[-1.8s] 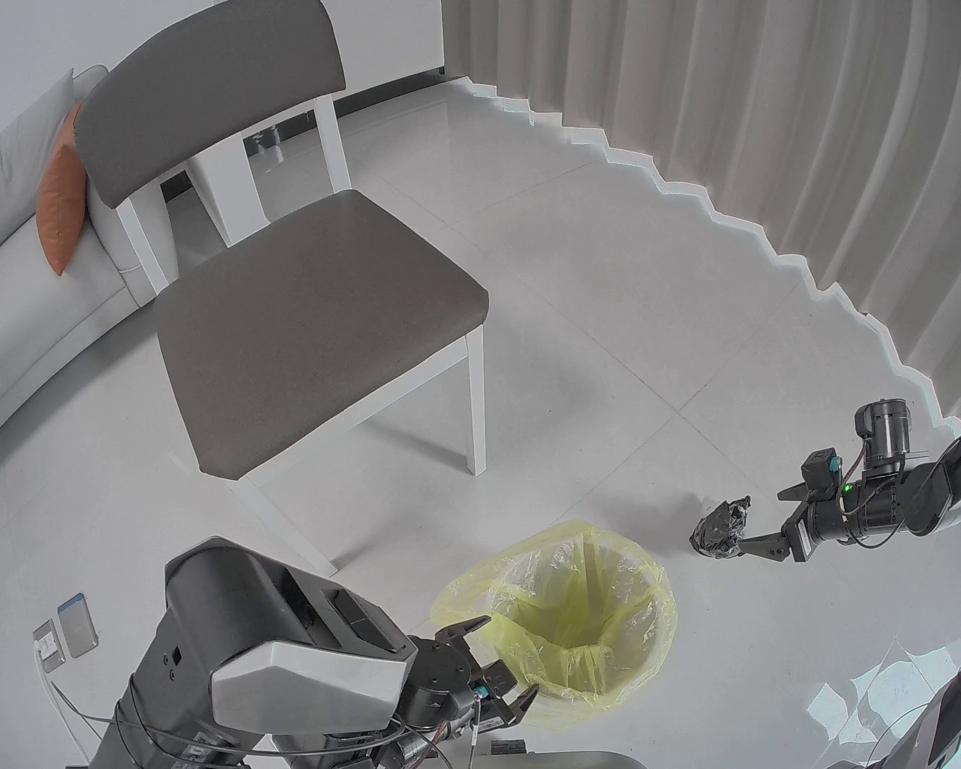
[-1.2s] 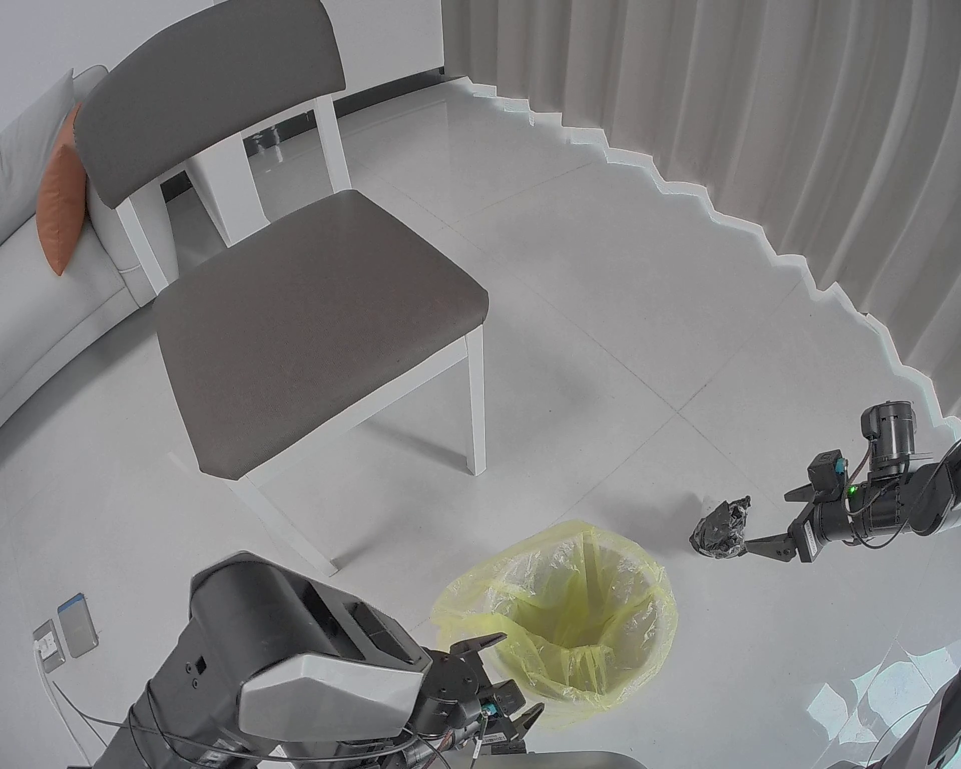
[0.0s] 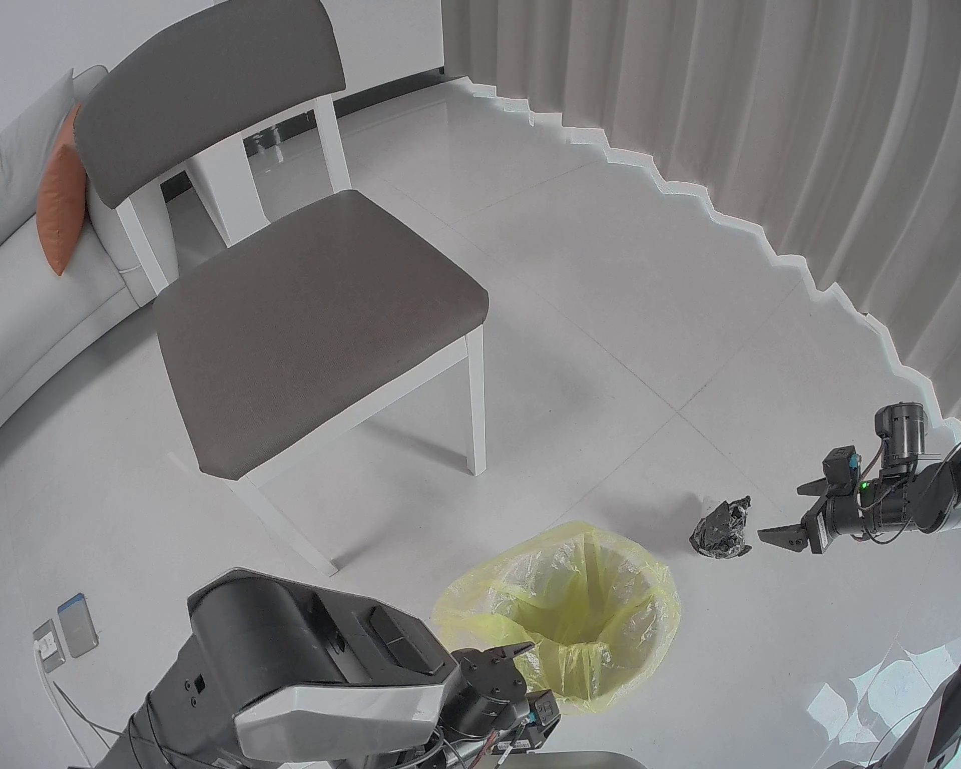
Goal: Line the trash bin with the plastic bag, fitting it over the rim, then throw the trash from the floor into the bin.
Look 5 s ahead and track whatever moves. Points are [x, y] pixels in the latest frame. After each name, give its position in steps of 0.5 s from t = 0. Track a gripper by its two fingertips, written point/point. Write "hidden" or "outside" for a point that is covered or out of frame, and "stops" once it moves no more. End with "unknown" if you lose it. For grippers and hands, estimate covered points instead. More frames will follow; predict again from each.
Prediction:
robot's left gripper: [533, 649]/[555, 717] [507, 614]/[557, 681] [458, 547]/[530, 605] [425, 528]/[502, 580] [347, 470]/[427, 510] [328, 448]/[412, 484] [333, 451]/[417, 489] [337, 453]/[421, 491] [336, 451]/[421, 489] [328, 450]/[413, 487] [323, 468]/[409, 512]
robot's right gripper: [763, 531]/[801, 492] [795, 515]/[832, 486] [811, 522]/[849, 502] [766, 525]/[803, 504] [739, 529]/[779, 504] [727, 519]/[766, 496] [719, 507]/[758, 489] [704, 508]/[744, 497] [706, 514]/[747, 503] [724, 508]/[726, 508] [749, 490]/[751, 489]

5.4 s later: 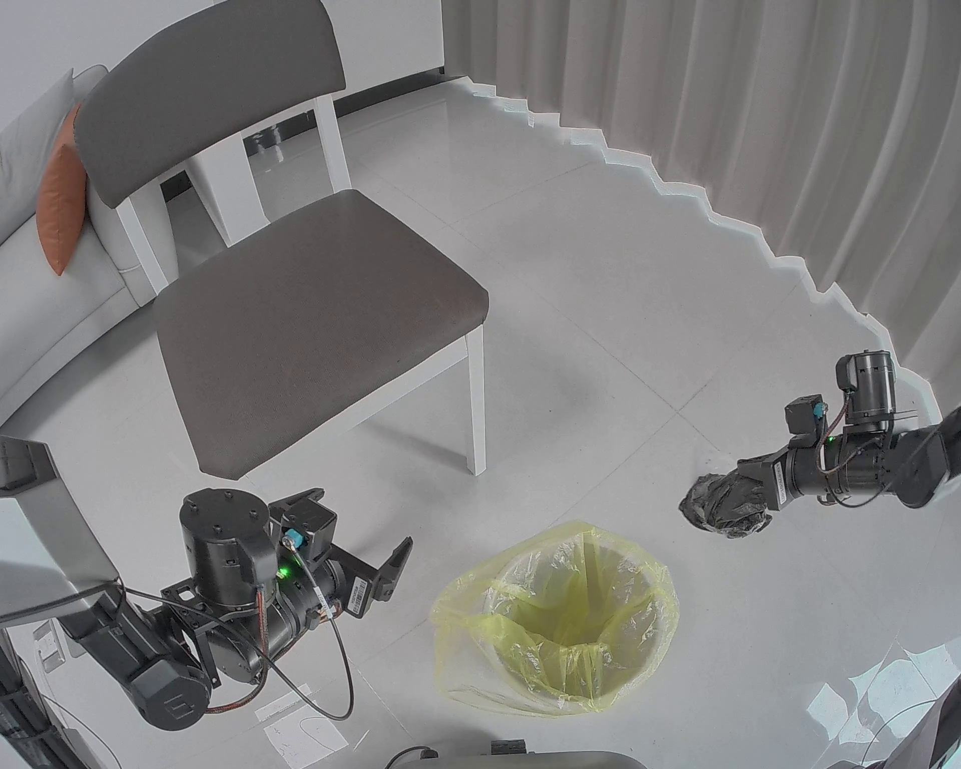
crumpled black trash: [725, 502] [680, 575] [650, 604] [596, 628] [589, 634] [584, 635] stops
robot's left gripper: [325, 497]/[407, 546] [353, 515]/[431, 568] [370, 519]/[445, 570] [340, 528]/[416, 578] [325, 536]/[400, 585] [324, 533]/[399, 582] [324, 530]/[400, 579] [324, 525]/[401, 575] [346, 543]/[422, 599] [375, 577]/[443, 633] [419, 576]/[477, 627]
robot's right gripper: [741, 467]/[744, 466] [706, 537]/[709, 534] [666, 574]/[669, 571] [604, 603]/[606, 600] [586, 618]/[588, 615] [573, 640]/[575, 637] [575, 616]/[577, 613] [562, 632]/[590, 597] [562, 619]/[603, 571] [621, 538]/[669, 495] [710, 494]/[756, 459]

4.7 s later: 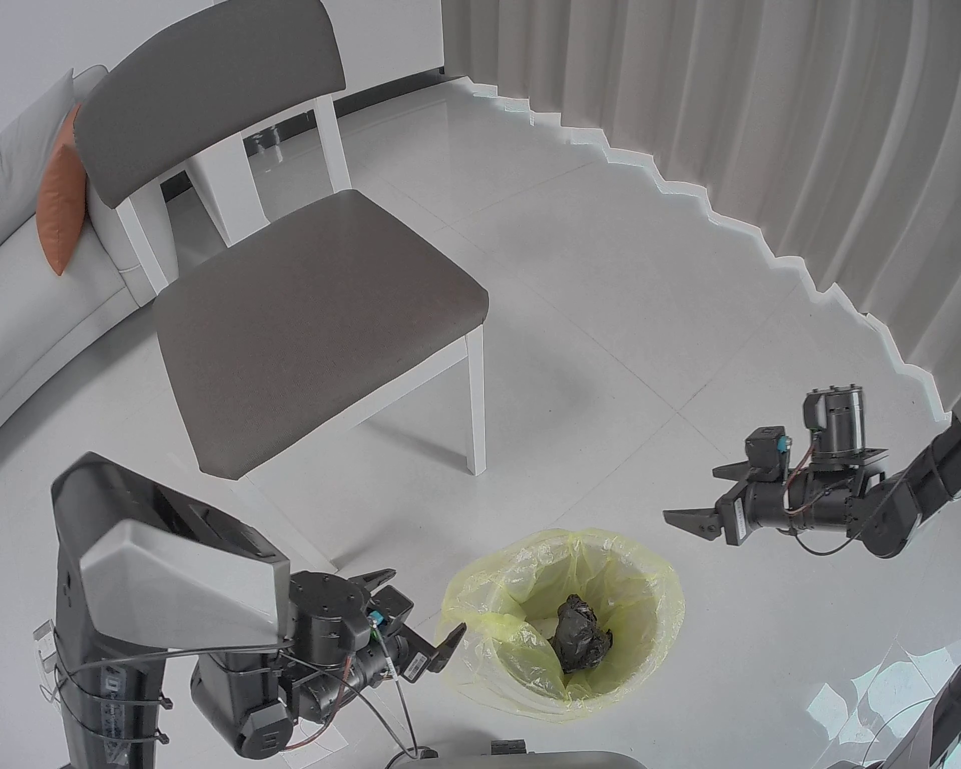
robot's left gripper: [396, 577]/[460, 630] [424, 574]/[478, 624] [436, 550]/[484, 600] [402, 558]/[453, 608] [365, 523]/[423, 571] [365, 516]/[424, 565] [404, 529]/[460, 578] [443, 549]/[490, 598] [429, 566]/[481, 617] [363, 501]/[443, 545] [263, 486]/[362, 530]
robot's right gripper: [666, 513]/[713, 475] [723, 493]/[767, 459] [724, 492]/[767, 458] [700, 525]/[743, 491] [670, 562]/[709, 530] [653, 562]/[690, 532] [665, 561]/[701, 530] [730, 522]/[768, 490] [751, 510]/[790, 476] [793, 472]/[837, 438] [876, 510]/[917, 462]

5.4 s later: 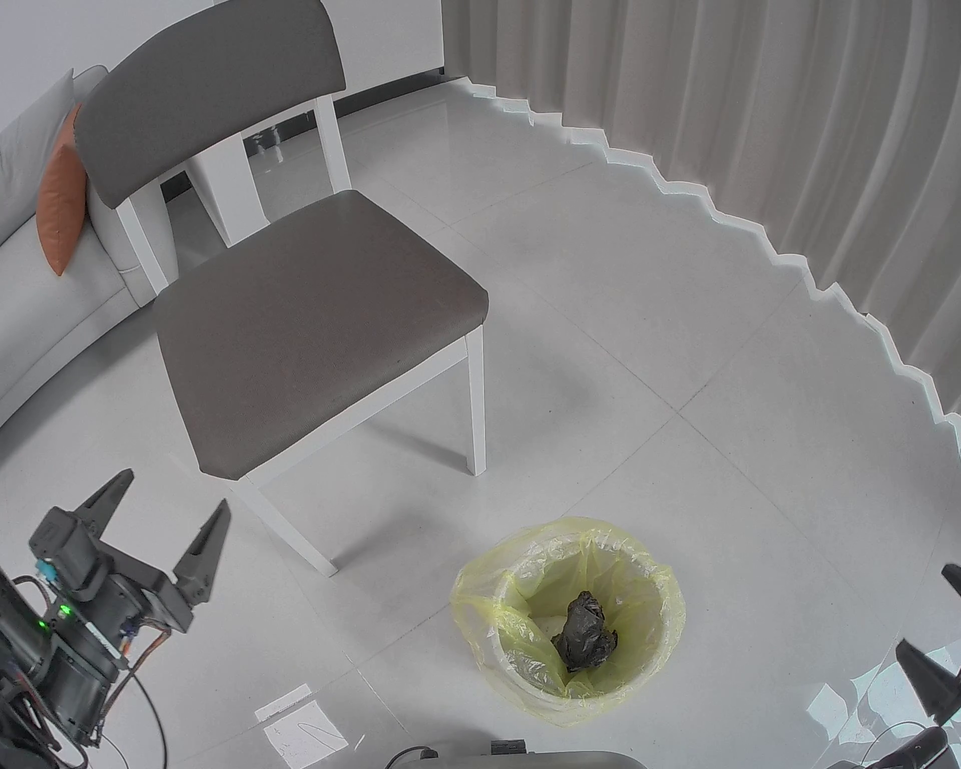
robot's left gripper: [135, 477]/[228, 511] [21, 502]/[93, 520] outside/[55, 599] [34, 636]/[98, 663] stops
robot's right gripper: [905, 636]/[945, 568] [898, 691]/[941, 620] [885, 690]/[931, 619] [890, 680]/[937, 614] [909, 646]/[957, 601] [920, 631]/outside [895, 660]/[944, 615] [904, 648]/[953, 611] [891, 666]/[942, 614] [908, 642]/[958, 609] [908, 642]/[958, 609]

